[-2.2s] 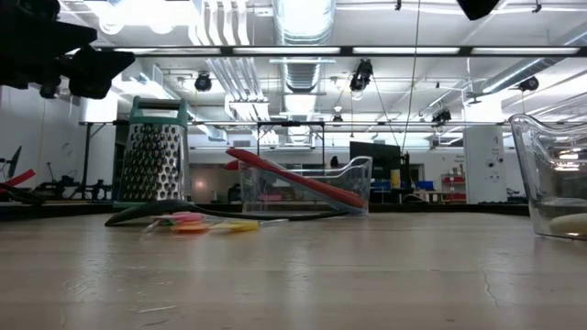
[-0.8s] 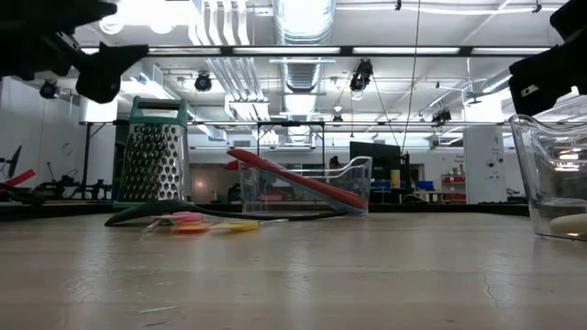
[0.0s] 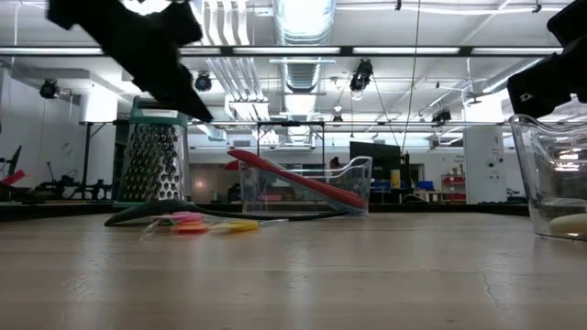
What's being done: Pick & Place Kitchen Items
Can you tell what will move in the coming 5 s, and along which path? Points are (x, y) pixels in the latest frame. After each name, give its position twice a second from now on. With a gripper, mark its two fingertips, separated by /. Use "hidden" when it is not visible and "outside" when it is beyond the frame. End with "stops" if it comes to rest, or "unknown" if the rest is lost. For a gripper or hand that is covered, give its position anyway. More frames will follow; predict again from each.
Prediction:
black slotted spoon: (223, 214) (223, 214) (223, 214) (223, 214) (224, 214) (230, 214) (229, 199) (238, 147) (271, 111) (291, 147) (291, 148)
robot's left gripper: (210, 113)/(204, 104) (229, 180)/(229, 183) (238, 206)/(238, 209) (241, 213)/(242, 214) (239, 214)/(239, 215) (239, 214)/(238, 215) (231, 196)/(231, 196) (243, 136)/(243, 135) (271, 101)/(273, 104) (302, 139)/(302, 144) (301, 139)/(300, 145)

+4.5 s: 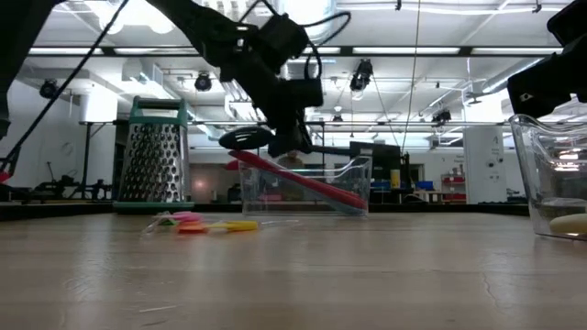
black slotted spoon: (291, 147) (291, 148) (292, 149) (286, 157) (277, 170) stops
robot's left gripper: (302, 139)/(302, 144) (301, 139)/(300, 145) (299, 138)/(298, 143) (300, 141)/(301, 148) (298, 129)/(299, 140) (262, 78)/(264, 84) (206, 69)/(206, 64) (240, 73)/(241, 66) (249, 66)/(250, 59) (224, 92)/(233, 81) (205, 143)/(217, 137)

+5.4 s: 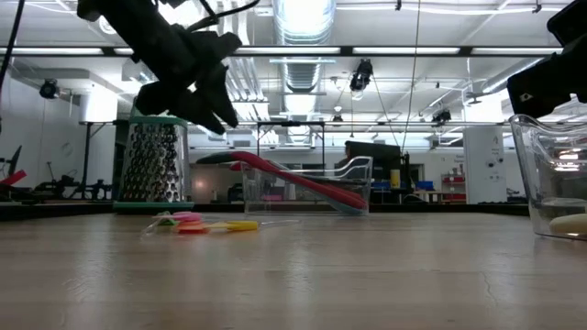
pink spatula with clear handle: (201, 218) (201, 218) (201, 218) (201, 218) (201, 218) (199, 213) (188, 189) (177, 165) (71, 96) (7, 54) hidden
robot's left gripper: (221, 124)/(232, 117) (233, 109)/(244, 100) (205, 179)/(218, 179) (202, 190)/(222, 188) (196, 205)/(216, 207) (200, 210)/(213, 212) (217, 201)/(218, 201) (202, 163)/(203, 163) (80, 50)/(80, 50) outside outside

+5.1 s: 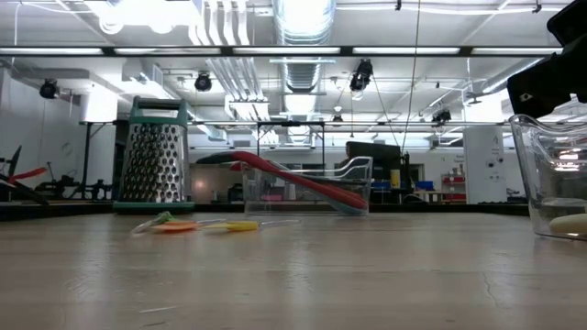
green spatula with clear handle: (154, 222) (154, 222) (154, 222) (154, 222) (154, 222) (154, 222) (144, 223) (133, 224) (124, 225) (116, 221) (105, 158)
robot's left gripper: outside outside outside (74, 22)/(78, 1) (149, 117)/(161, 113) (160, 178)/(174, 177) (160, 207)/(174, 205) (134, 212)/(148, 212) (124, 215)/(137, 217) (130, 216)/(131, 217) (137, 164)/(138, 163)

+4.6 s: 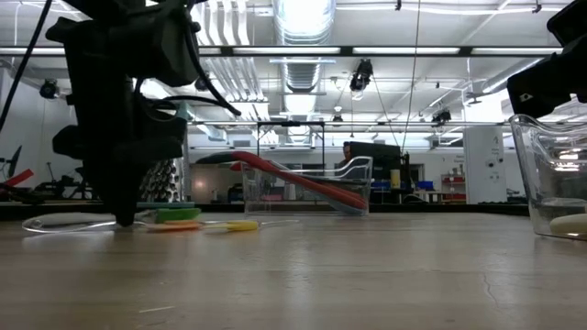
green spatula with clear handle: (115, 220) (103, 142) hidden hidden hidden hidden hidden hidden hidden hidden hidden
robot's left gripper: (129, 215)/(130, 215) (124, 140)/(125, 139) outside outside outside outside outside outside outside outside (149, 47)/(155, 33)

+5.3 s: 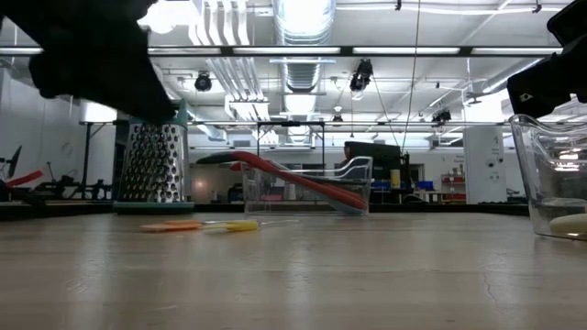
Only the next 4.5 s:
orange spatula with clear handle: (191, 225) (191, 225) (191, 225) (194, 223) (198, 222) (202, 221) (196, 214) (121, 110) (28, 3) hidden
robot's left gripper: (162, 109)/(171, 102) (182, 176)/(192, 176) (186, 194)/(195, 194) (181, 196)/(198, 197) (170, 217)/(187, 219) (166, 226)/(174, 228) (161, 209)/(162, 209) (36, 61)/(32, 51) outside outside

